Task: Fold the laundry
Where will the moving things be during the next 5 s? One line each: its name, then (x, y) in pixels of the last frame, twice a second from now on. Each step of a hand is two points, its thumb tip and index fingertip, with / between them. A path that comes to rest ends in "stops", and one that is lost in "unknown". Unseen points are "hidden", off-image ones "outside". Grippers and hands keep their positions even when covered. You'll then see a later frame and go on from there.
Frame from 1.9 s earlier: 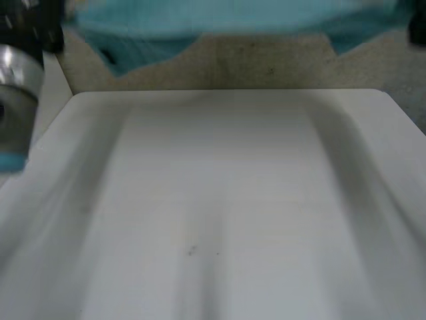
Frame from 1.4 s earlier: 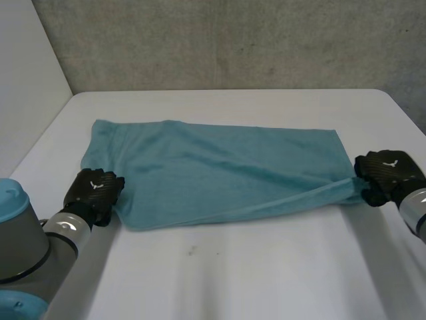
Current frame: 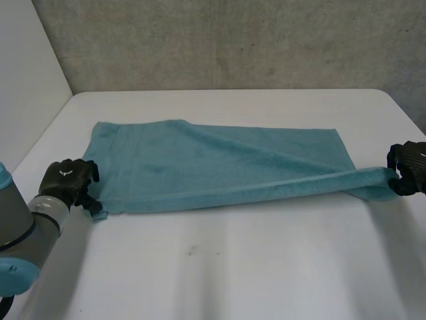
teal towel: (228, 165) (228, 161) (225, 186) (223, 177) (222, 168) (221, 163) (221, 163) (221, 163) (233, 164) (264, 169) (271, 170)
left hand: (99, 210)/(97, 179) (87, 202)/(89, 181) (59, 205)/(75, 181) (76, 177)/(96, 144) (94, 148)/(117, 106) (107, 149)/(127, 96) (110, 180)/(120, 118) (110, 187)/(116, 126) (112, 190)/(119, 129) stops
right hand: (391, 185)/(391, 169) (392, 178)/(393, 164) (401, 227)/(385, 210) (388, 189)/(377, 156) (375, 151)/(368, 103) (369, 158)/(360, 103) (371, 200)/(357, 159) (370, 194)/(363, 173) (382, 187)/(379, 176) (411, 188)/(409, 172) (419, 163)/(414, 138)

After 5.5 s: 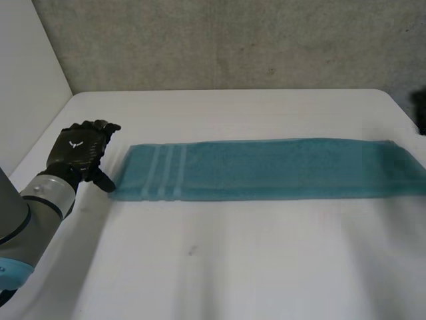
teal towel: (272, 170) (272, 170) (272, 170) (272, 170) (288, 174) (230, 175) (228, 175) (225, 175) (225, 175) (230, 179) (205, 180)
left hand: (112, 189)/(119, 127) (114, 191)/(122, 130) (117, 193)/(125, 132) (118, 195)/(127, 134) (115, 191)/(124, 131) (107, 185)/(114, 123) (151, 183)/(163, 126) (196, 182)/(212, 128) (166, 181)/(176, 130) (141, 173)/(147, 116) (131, 165)/(132, 107)
right hand: (423, 131)/(414, 97) (417, 167)/(411, 137) (414, 190)/(408, 165) (414, 186)/(413, 175) outside (181, 148)/(170, 137) (234, 177)/(222, 151) (286, 206)/(274, 165) (301, 199)/(292, 177) (278, 168)/(269, 153) (167, 183)/(157, 166)

